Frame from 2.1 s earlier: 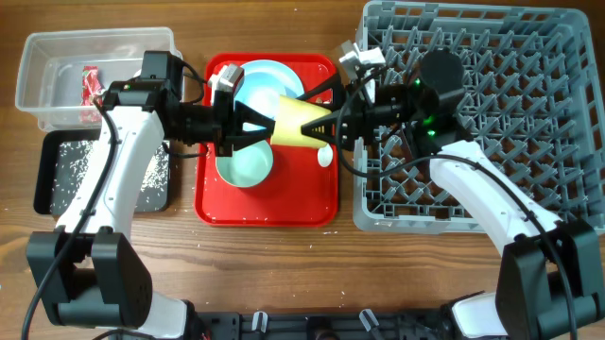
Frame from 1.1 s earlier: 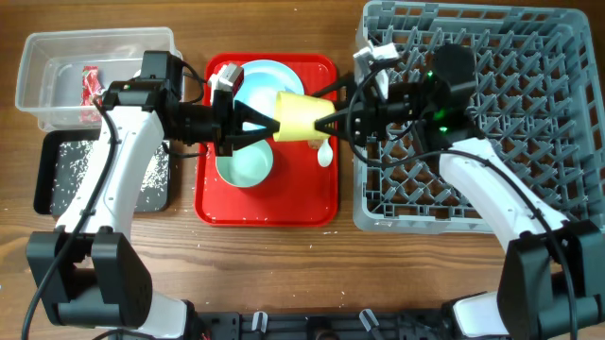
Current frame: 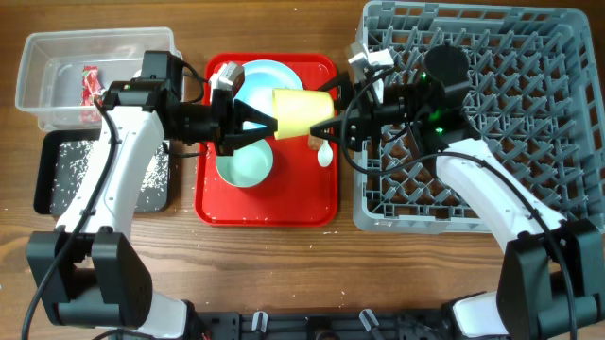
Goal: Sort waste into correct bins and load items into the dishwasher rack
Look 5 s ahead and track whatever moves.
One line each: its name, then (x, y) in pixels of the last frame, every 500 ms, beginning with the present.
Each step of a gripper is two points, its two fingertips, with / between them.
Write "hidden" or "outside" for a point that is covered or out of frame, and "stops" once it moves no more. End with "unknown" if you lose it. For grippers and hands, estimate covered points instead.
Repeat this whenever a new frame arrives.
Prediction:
yellow cup: (302, 113) (304, 111) (304, 111) (306, 112) (306, 112) (306, 119) (305, 123) (302, 121) (313, 110) (357, 77) (377, 111)
robot's left gripper: (280, 126)/(280, 126) (283, 128)/(283, 128) (282, 125)/(282, 125) (284, 127)/(284, 127) (284, 126)/(284, 126) (283, 138)/(283, 138) (283, 140)/(283, 140) (281, 141)/(281, 139) (282, 148)/(284, 133) (265, 139)/(277, 131) (236, 130)/(256, 123)
robot's right gripper: (312, 131)/(306, 100) (309, 127)/(305, 98) (305, 135)/(299, 104) (322, 127)/(316, 90) (333, 125)/(326, 89) (333, 126)/(326, 89) (314, 135)/(307, 105) (312, 134)/(307, 110) (330, 121)/(326, 98) (364, 84)/(366, 77) (385, 116)/(405, 120)

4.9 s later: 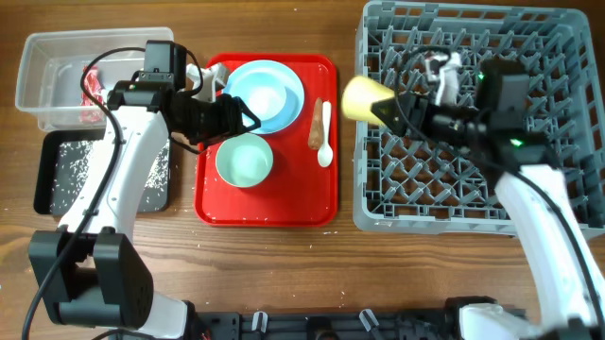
yellow cup: (369, 101) (427, 173) (420, 189) (411, 195) stops
green bowl: (244, 160) (244, 160) (244, 160) (244, 160) (244, 160) (246, 159) (251, 159) (347, 89) (443, 41) (424, 38) (403, 56)
robot's left gripper: (239, 130)/(259, 123) (223, 125)/(249, 119) (219, 125)/(247, 118) (217, 125)/(248, 118) (206, 128)/(241, 119) (163, 138)/(201, 117) stops
robot's right gripper: (376, 108)/(393, 111) (426, 172)/(456, 180) (413, 182)/(443, 187) (402, 147)/(448, 154) (286, 114)/(321, 109) (260, 158)/(282, 156) (277, 158)/(278, 158) (392, 94)/(393, 94) (461, 47)/(461, 47) (437, 31)/(437, 31) (424, 44)/(425, 43)

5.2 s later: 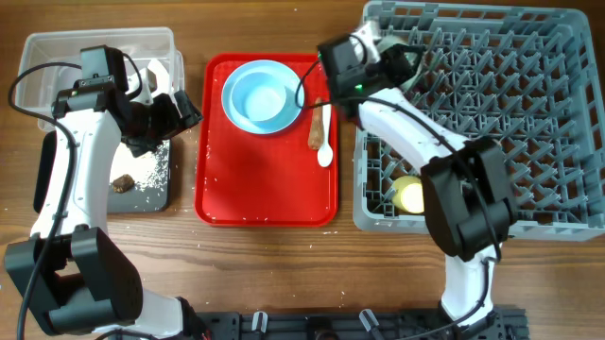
green bowl: (397, 62) (388, 75) (388, 75) (388, 75) (388, 75) hidden (388, 75) stops
light blue bowl: (259, 96) (259, 96) (259, 99) (259, 102) (280, 98) (382, 79) (459, 106) (455, 115) (455, 121) (460, 120) (447, 122)
robot's right gripper: (403, 63)/(420, 51) (366, 68)/(398, 46) (281, 73)/(311, 70) (277, 107)/(287, 109) (289, 102)/(289, 102) (444, 100)/(444, 100) (470, 110)/(470, 110) (460, 114)/(460, 114) (468, 121)/(468, 121) (474, 118)/(474, 118) (452, 117)/(452, 117)

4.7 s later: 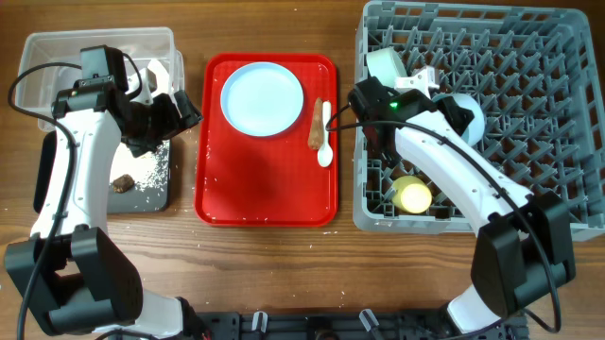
light blue bowl: (462, 119) (437, 124) (414, 143) (409, 147) stops
light blue plate: (262, 98) (262, 98) (262, 98) (262, 98) (262, 98) (252, 121) (313, 75) (423, 40) (449, 33) (444, 45) (444, 48)
robot's right gripper: (471, 114)/(471, 114) (438, 122)/(442, 120) (387, 148)/(424, 121) (260, 83)/(300, 66) (284, 121)/(306, 126) (292, 128)/(293, 128) (331, 79)/(331, 79) (483, 18)/(484, 18) (491, 16)/(492, 16) (449, 46)/(496, 28) (402, 55)/(460, 45)

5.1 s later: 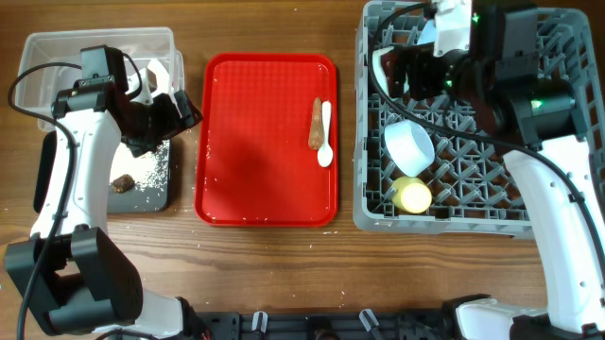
brownish carrot piece: (316, 124) (316, 124) (316, 124) (316, 124) (316, 124) (316, 124) hidden (299, 129) (182, 141) (114, 150) (120, 156)
robot's left gripper: (163, 138)/(201, 118) (163, 138)/(201, 118) (163, 138)/(201, 118) (163, 138)/(201, 118) (188, 121)/(220, 101) (290, 123)/(330, 126) (295, 130)/(325, 133) (298, 127)/(303, 127) (194, 117)/(200, 114) (112, 172)/(114, 166) (119, 176)/(123, 165)
robot's right gripper: (380, 62)/(433, 49) (332, 73)/(377, 73) (307, 90)/(349, 92) (307, 97)/(347, 98) (384, 58)/(438, 69) (437, 70)/(494, 88) (436, 71)/(493, 89) (434, 72)/(491, 90) (434, 72)/(491, 90) (399, 78)/(454, 88) (293, 110)/(340, 103)

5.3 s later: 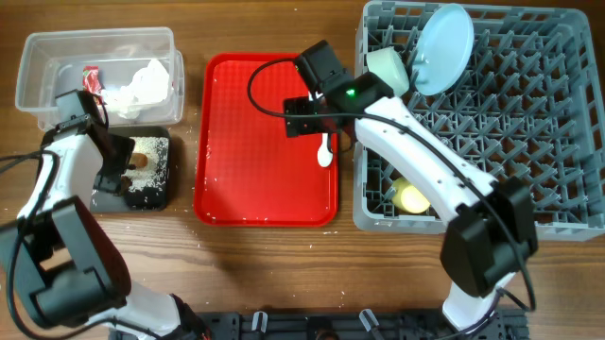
white plastic spoon: (325, 134) (319, 134) (314, 134) (312, 131) (469, 110) (464, 167) stops
robot's left gripper: (113, 183)/(124, 155) (84, 179)/(105, 133) stops
robot's right gripper: (292, 121)/(333, 116) (298, 144)/(329, 142) (303, 141)/(317, 141) (306, 142)/(307, 142) (471, 99)/(472, 100) (471, 135)/(483, 164) (443, 155)/(490, 179) (456, 137)/(516, 138) (427, 171)/(478, 164) (423, 176)/(471, 170) (423, 176)/(471, 170)

